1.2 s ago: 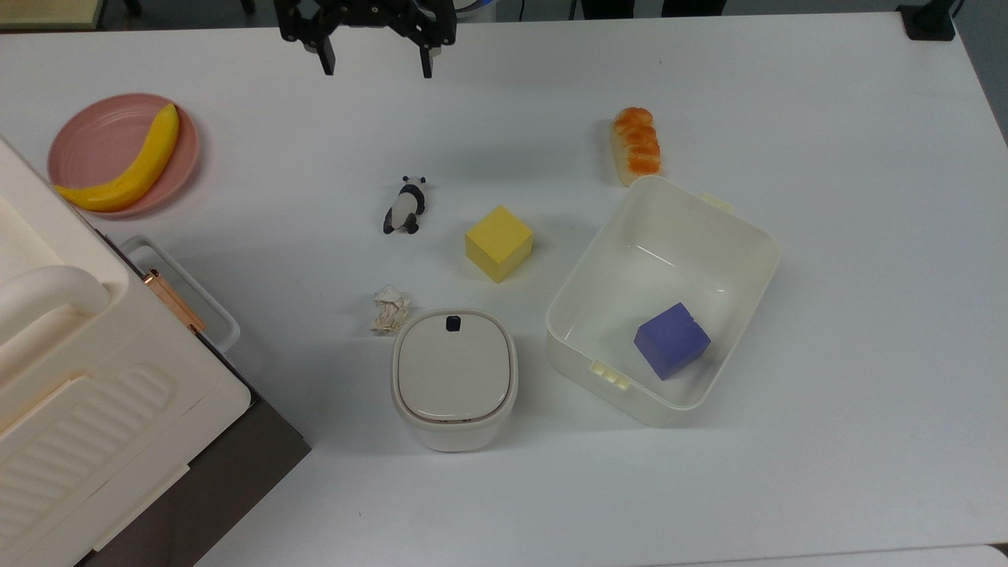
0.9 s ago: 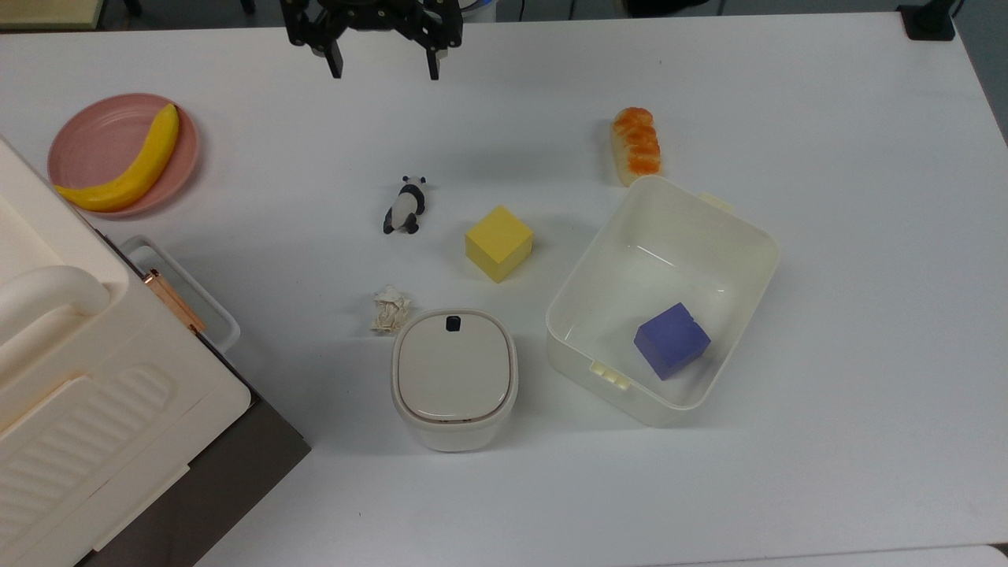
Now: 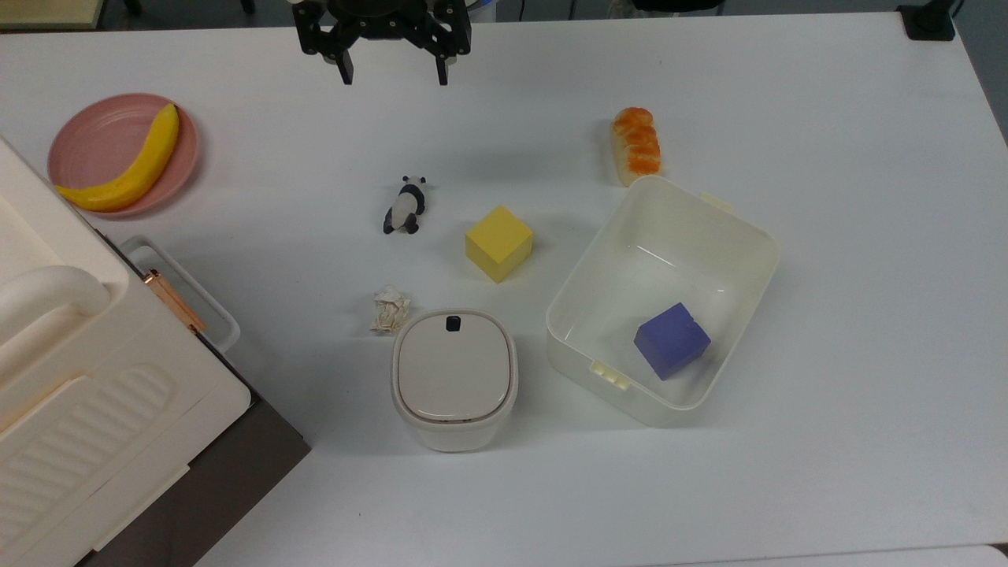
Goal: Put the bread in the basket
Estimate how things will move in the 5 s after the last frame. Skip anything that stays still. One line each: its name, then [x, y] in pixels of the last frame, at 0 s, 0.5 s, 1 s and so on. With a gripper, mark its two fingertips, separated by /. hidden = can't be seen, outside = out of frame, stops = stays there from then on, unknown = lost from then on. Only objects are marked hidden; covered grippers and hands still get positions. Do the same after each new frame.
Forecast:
gripper: [352, 78]/[439, 79] [353, 79]/[440, 80] [353, 79]/[440, 80] [354, 79]/[441, 80] [355, 80]/[442, 80] [366, 84]/[451, 84] [406, 93]/[488, 88] [489, 95]/[563, 80] [584, 125]/[644, 103] [605, 149]/[657, 132] [619, 152]/[643, 145]

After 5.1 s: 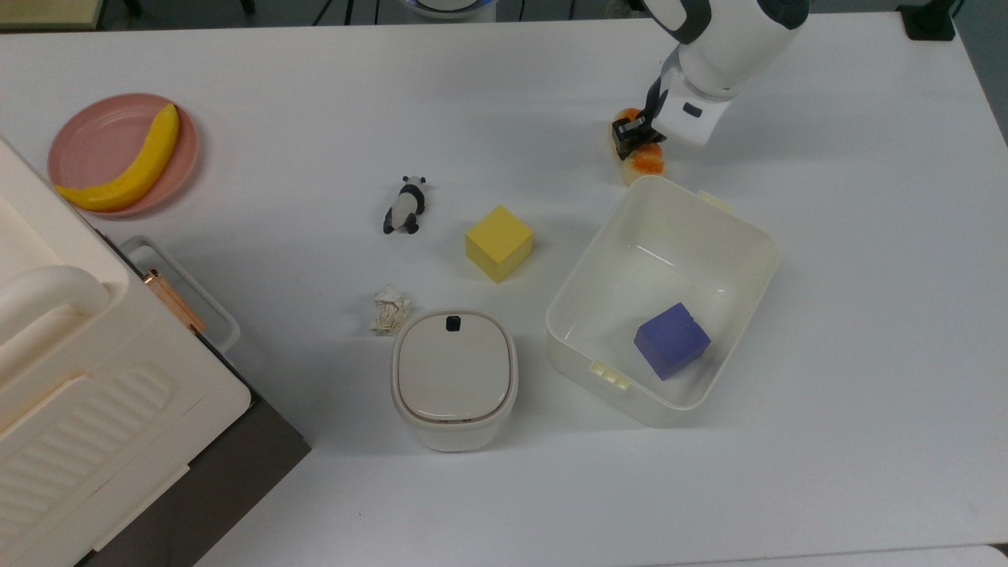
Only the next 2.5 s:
golden bread loaf: [638, 148] [665, 117] [653, 191] [642, 247] [631, 297] [608, 328]
gripper: [620, 152]/[641, 145] [646, 121]/[662, 116] [644, 186]/[656, 185] [625, 237]/[692, 242] [513, 153]/[592, 153] [403, 81]/[488, 82]

